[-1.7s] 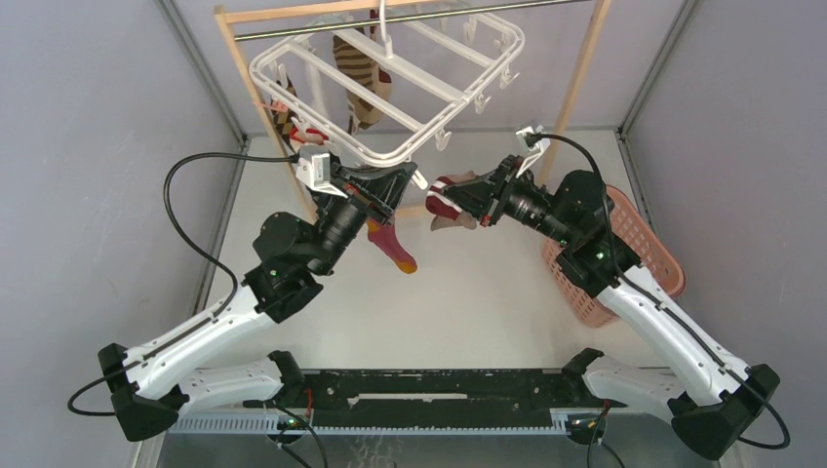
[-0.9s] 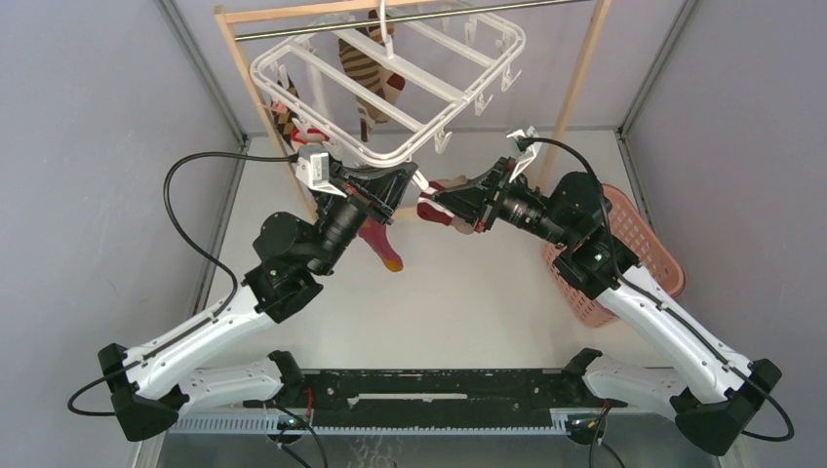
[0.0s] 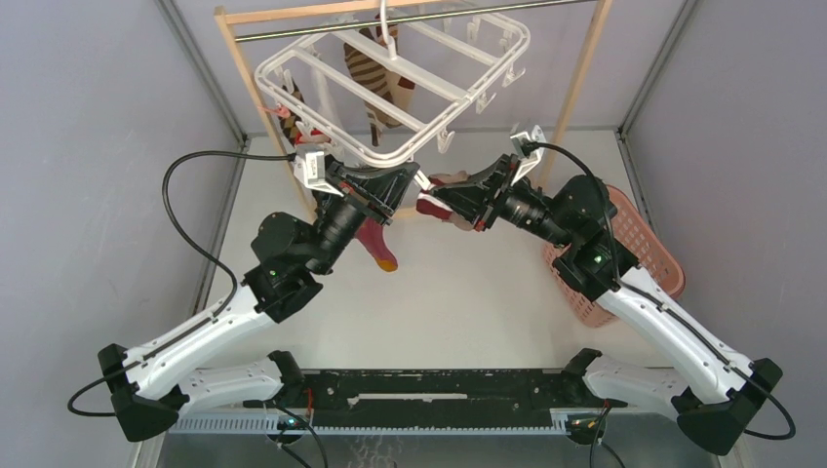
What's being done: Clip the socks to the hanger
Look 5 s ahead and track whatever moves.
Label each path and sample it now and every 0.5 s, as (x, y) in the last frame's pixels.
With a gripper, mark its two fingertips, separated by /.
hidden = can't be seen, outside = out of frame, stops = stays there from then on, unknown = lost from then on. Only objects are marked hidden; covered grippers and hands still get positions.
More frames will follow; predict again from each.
tan sock with maroon striped cuff: (445, 202) (470, 223) (463, 238) (456, 245) (454, 245) (455, 247) (458, 246) (458, 246) (457, 246) (456, 245) (456, 239)
robot's left gripper: (415, 163)/(415, 163) (411, 163)/(412, 163) (405, 163)/(406, 163) (401, 164)/(401, 165) (398, 166)/(398, 166) (398, 166)/(398, 166) (395, 168)/(395, 168) (390, 169)/(390, 170) stops
robot's right gripper: (432, 188)/(432, 188) (459, 199)/(459, 199) (443, 237)/(453, 236) (448, 230)/(448, 230) (439, 241)/(439, 241) (440, 250)/(440, 250) (430, 220)/(438, 218) (436, 251)/(455, 243) (438, 259)/(454, 251) (446, 253)/(446, 253) (453, 239)/(453, 239)

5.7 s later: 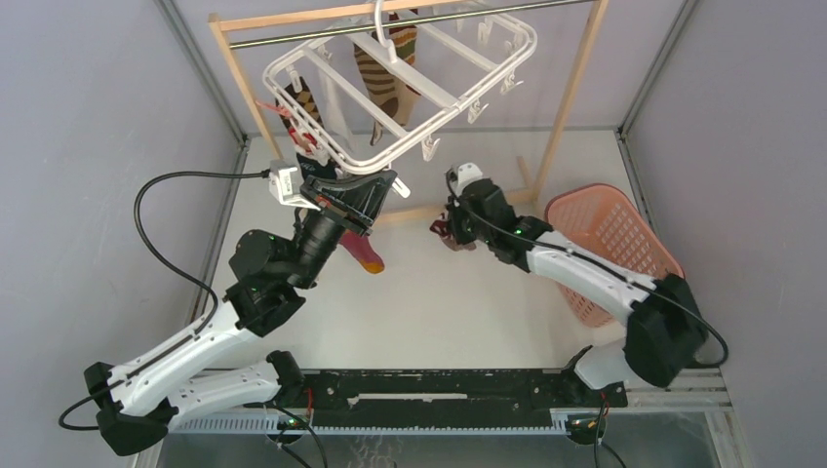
tan sock with maroon striped cuff: (456, 231) (444, 245) (432, 254) (434, 251) (443, 246) (448, 247) (453, 248) stops
robot's left gripper: (392, 170)/(392, 170) (391, 170)/(391, 170) (389, 171)/(390, 171) (387, 173)/(388, 173) (386, 175)/(387, 175) (387, 175)/(388, 175) (382, 176)/(383, 176) stops
robot's right gripper: (449, 225)/(449, 225) (401, 265)/(415, 260) (427, 222)/(439, 220) (449, 240)/(449, 240) (472, 239)/(472, 239) (471, 232)/(478, 233) (430, 229)/(430, 229) (413, 262)/(413, 262) (409, 249)/(409, 249) (421, 249)/(421, 249) (415, 241)/(426, 236)

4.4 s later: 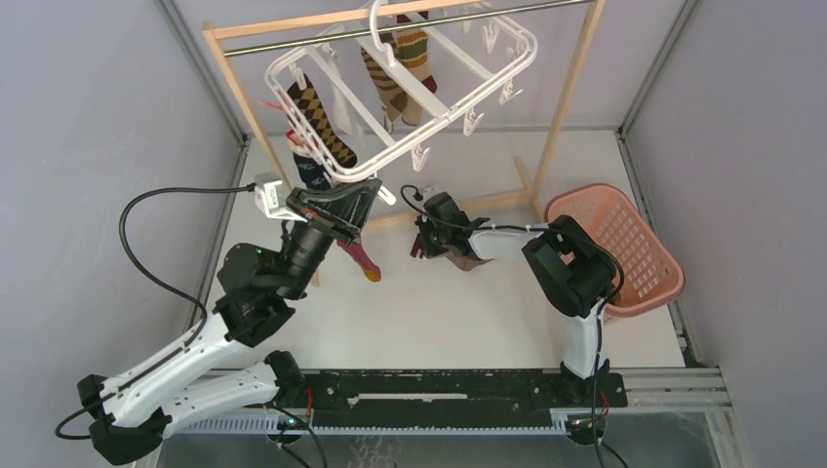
tan sock with maroon striped cuff: (456, 248) (456, 248) (456, 248) (456, 248) (453, 249) (457, 248) (446, 233) (443, 221) (424, 233) (420, 230) (416, 225)
robot's right gripper: (422, 248)/(422, 248) (420, 245)/(422, 244) (420, 242)/(445, 229) (414, 262)/(435, 247) (419, 261)/(431, 251) (432, 255)/(432, 255) (440, 222)/(440, 222) (434, 209)/(434, 209) (417, 214)/(417, 214) (414, 210)/(414, 210) (410, 208)/(410, 208)

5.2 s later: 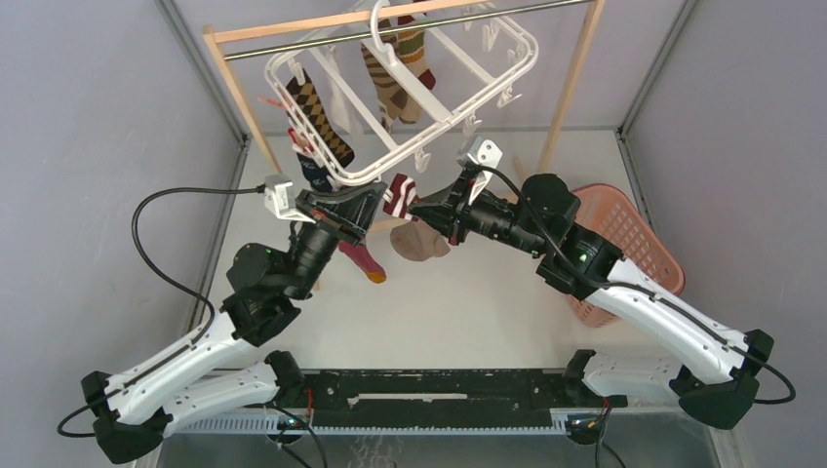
tan sock with maroon striped cuff: (415, 224) (413, 222) (411, 220) (404, 227) (401, 230) (412, 218) (447, 194) (478, 175) (414, 216) (371, 227) (362, 226)
robot's left gripper: (383, 182)/(383, 182) (380, 181)/(383, 183) (380, 184)/(393, 190) (375, 184)/(394, 193) (350, 186)/(379, 199) (377, 188)/(407, 209) (435, 188)/(464, 211) (386, 175)/(418, 189) (332, 178)/(352, 200) (313, 186)/(329, 208) (415, 178)/(444, 199)
robot's right gripper: (409, 206)/(409, 206) (402, 206)/(402, 206) (400, 206)/(400, 206) (398, 206)/(408, 192) (408, 202)/(432, 175) (494, 174)/(521, 164) (503, 181)/(527, 177) (461, 173)/(482, 166) (399, 206)/(417, 191) (379, 235)/(398, 216) (455, 192)/(478, 178)

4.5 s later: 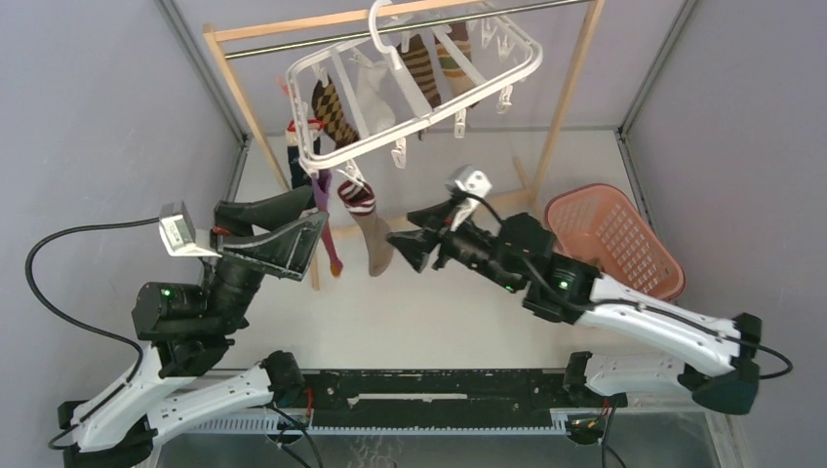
tan sock with maroon striped cuff: (368, 226) (362, 226) (356, 226) (350, 207) (346, 207) (342, 209) (342, 214) stops
robot's left gripper: (314, 186)/(330, 208) (421, 179)/(451, 201) (386, 175)/(422, 199) (364, 179)/(405, 194) (360, 180)/(401, 195) (364, 186)/(404, 202) (356, 191)/(396, 206) (355, 191)/(394, 207) stops
robot's right gripper: (388, 234)/(406, 214) (455, 191)/(478, 177) (441, 185)/(463, 172) (421, 185)/(446, 168) (392, 187)/(424, 161) (372, 176)/(404, 150) (366, 171)/(391, 151) (369, 163)/(392, 145) (376, 153)/(401, 138) (381, 158)/(405, 144) (392, 149)/(396, 147)

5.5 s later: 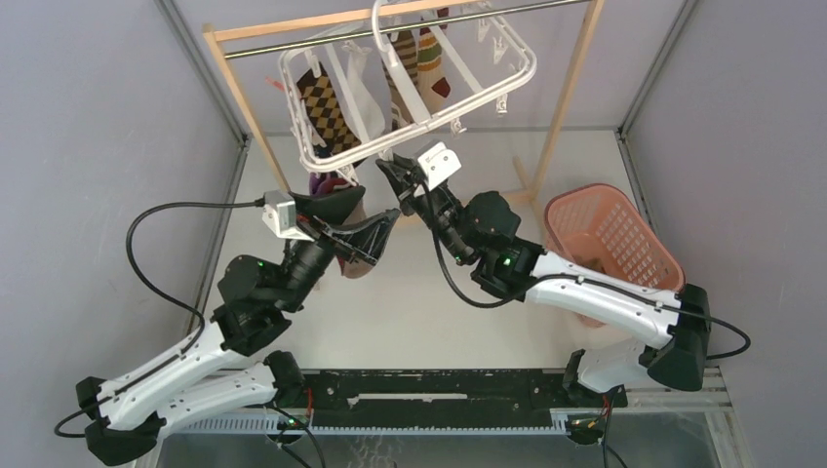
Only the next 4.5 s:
tan sock with maroon striped cuff: (351, 229) (358, 230) (364, 220) (373, 207) (372, 203) (382, 201) (378, 196) (373, 193) (366, 194) (363, 197)
white plastic clip hanger: (402, 84) (400, 85) (402, 87) (404, 89) (402, 90) (388, 94) (383, 94) stops
robot's left gripper: (364, 187)/(396, 207) (366, 179)/(392, 197) (355, 165)/(381, 165) (375, 161)/(400, 161) (387, 156)/(407, 156) (397, 156)/(405, 157) (396, 153)/(396, 153) (392, 151)/(393, 151) (388, 154)/(388, 154) (387, 158)/(387, 158)
robot's right gripper: (383, 156)/(383, 156) (385, 167)/(385, 167) (401, 167)/(401, 167) (400, 169)/(400, 169) (399, 170)/(399, 170) (399, 171)/(399, 171) (400, 172)/(400, 172) (393, 192)/(407, 176) (429, 187)/(449, 171) (570, 192)/(599, 205)

